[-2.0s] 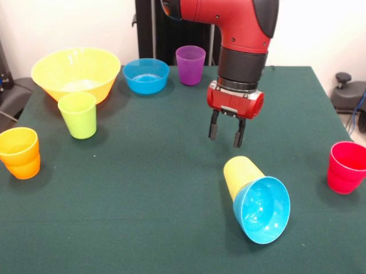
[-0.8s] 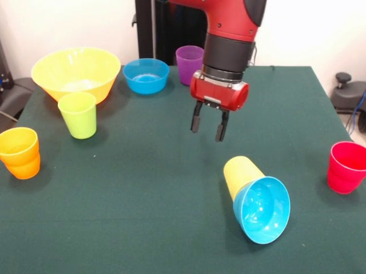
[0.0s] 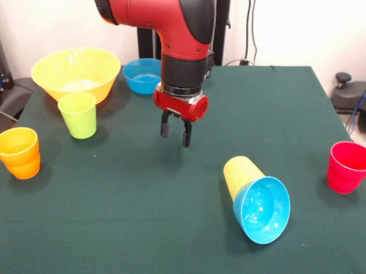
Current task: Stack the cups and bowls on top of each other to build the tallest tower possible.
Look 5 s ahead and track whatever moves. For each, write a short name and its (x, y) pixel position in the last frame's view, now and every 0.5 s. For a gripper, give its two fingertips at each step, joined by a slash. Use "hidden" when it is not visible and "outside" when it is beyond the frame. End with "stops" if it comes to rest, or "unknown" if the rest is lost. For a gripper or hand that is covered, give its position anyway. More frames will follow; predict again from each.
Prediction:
gripper: (184, 146)/(168, 139) (188, 145)/(172, 138) (187, 146)/(171, 140) (172, 139)/(157, 132) (162, 132)/(148, 125) (156, 129)/(141, 122) (158, 125)/(144, 119) (160, 124)/(145, 117) (160, 116)/(145, 109) (161, 111)/(146, 104) (158, 110)/(143, 103)

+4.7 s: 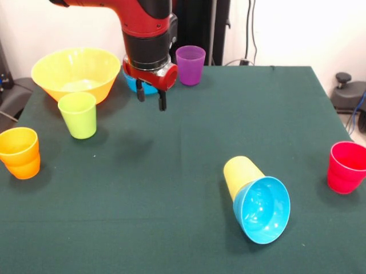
gripper: (161, 110)/(146, 103) (151, 110)/(136, 103) (130, 107)/(116, 100) (121, 104)/(107, 97) (121, 98)/(106, 91) (127, 90)/(113, 84) (133, 93)/(118, 88) (124, 97)/(109, 92) (124, 102)/(109, 98) (118, 107)/(103, 102) (114, 110)/(98, 105)

